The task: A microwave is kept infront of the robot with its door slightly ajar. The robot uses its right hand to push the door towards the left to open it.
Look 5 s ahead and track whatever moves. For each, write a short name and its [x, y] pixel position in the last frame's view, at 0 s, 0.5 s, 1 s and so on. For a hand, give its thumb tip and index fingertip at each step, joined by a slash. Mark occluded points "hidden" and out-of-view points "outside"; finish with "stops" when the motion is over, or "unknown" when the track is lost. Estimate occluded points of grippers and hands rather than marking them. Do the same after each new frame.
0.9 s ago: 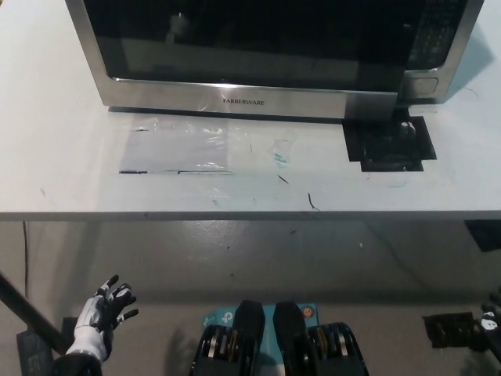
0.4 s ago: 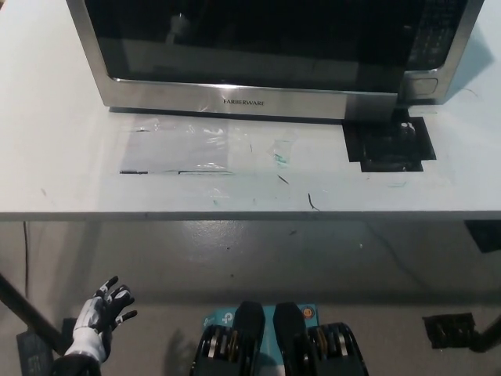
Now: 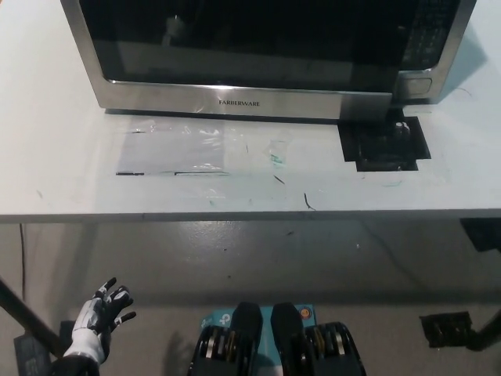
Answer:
steel and glass microwave door: [247, 53] [247, 53] [247, 53] [247, 53] [247, 54] [243, 57] [243, 70] [242, 84] [238, 96] [228, 110] [212, 126]
left robot hand: [135, 314]/[115, 279] [133, 316]/[112, 281] [134, 317]/[115, 282] [134, 317]/[116, 282] [134, 317]/[117, 282] [132, 318]/[115, 283] [132, 321]/[111, 286] [132, 323]/[112, 287] [132, 325]/[114, 289] [133, 328]/[116, 292] [133, 329]/[116, 293]
right robot hand: outside outside outside [439, 35]/[450, 33] [402, 36]/[426, 41] [375, 62]/[404, 54] [365, 122]/[391, 101] [357, 175]/[378, 145] [339, 222]/[357, 185] [312, 287]/[337, 242] [316, 324]/[327, 277]

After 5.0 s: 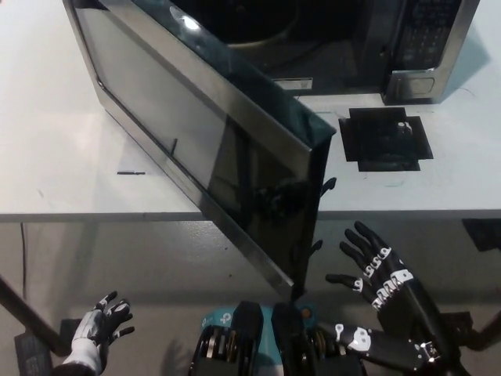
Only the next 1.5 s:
steel and glass microwave door: [212, 126] [198, 135] [196, 136] [202, 132]
right robot hand: [316, 324]/[327, 277] [374, 305]/[384, 269] [496, 302]/[499, 295] [495, 345]/[499, 337]

